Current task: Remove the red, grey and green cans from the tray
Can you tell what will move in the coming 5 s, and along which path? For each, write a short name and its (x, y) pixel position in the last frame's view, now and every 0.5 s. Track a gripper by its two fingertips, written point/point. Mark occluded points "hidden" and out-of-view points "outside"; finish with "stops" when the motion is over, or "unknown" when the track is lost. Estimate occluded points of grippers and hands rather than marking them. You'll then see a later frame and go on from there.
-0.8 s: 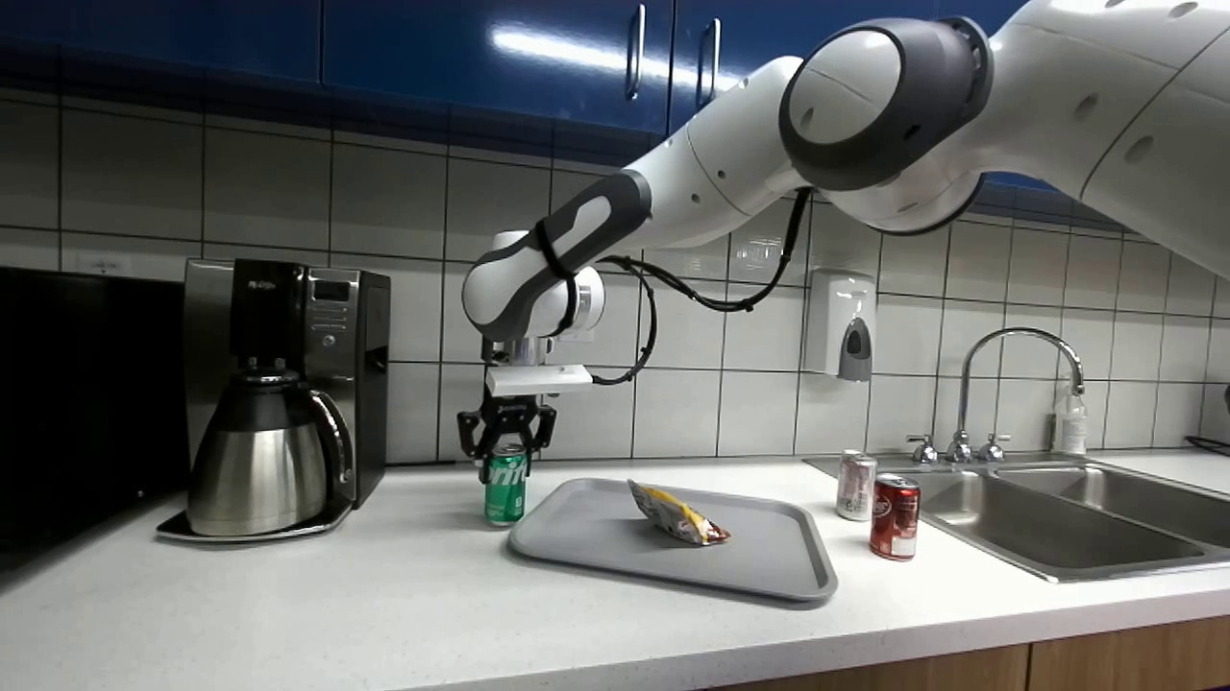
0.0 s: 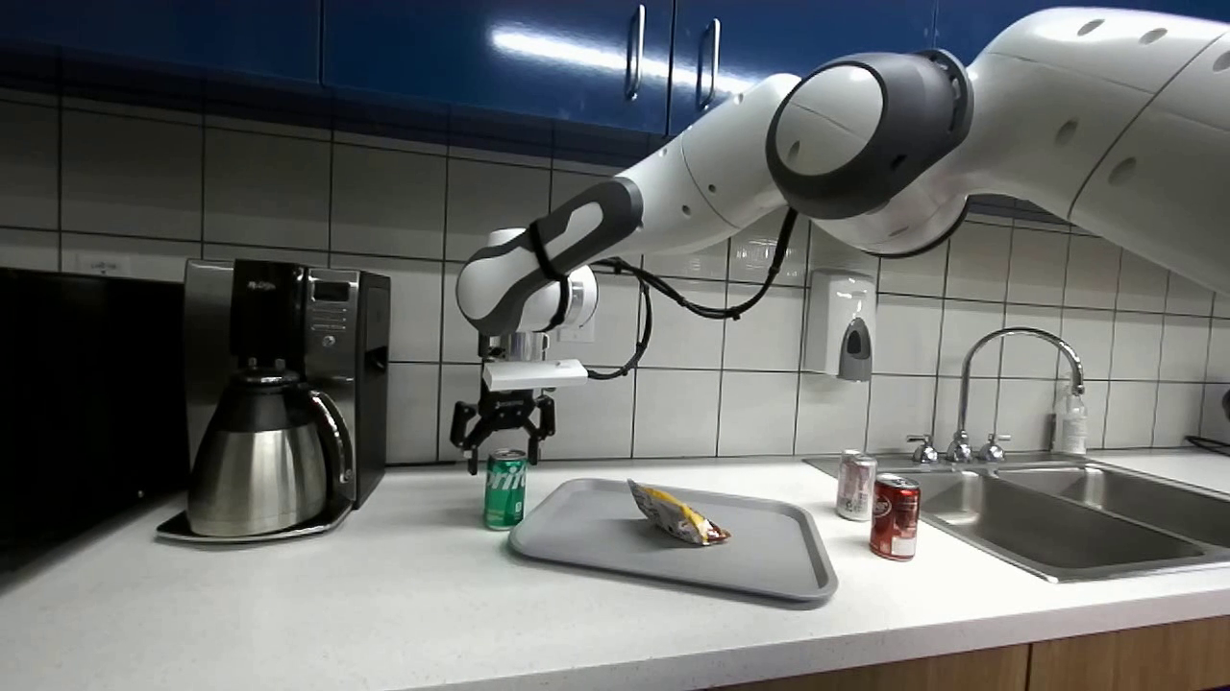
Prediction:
gripper: (530, 463)/(477, 473) (533, 454)/(480, 464) (546, 437)/(495, 446) (551, 431)/(499, 440) (565, 429)/(513, 439) (584, 428)/(532, 437) (612, 435)/(561, 446) (637, 438)/(585, 449) (664, 437)/(612, 447) (687, 436)/(634, 446) (695, 438)/(641, 448)

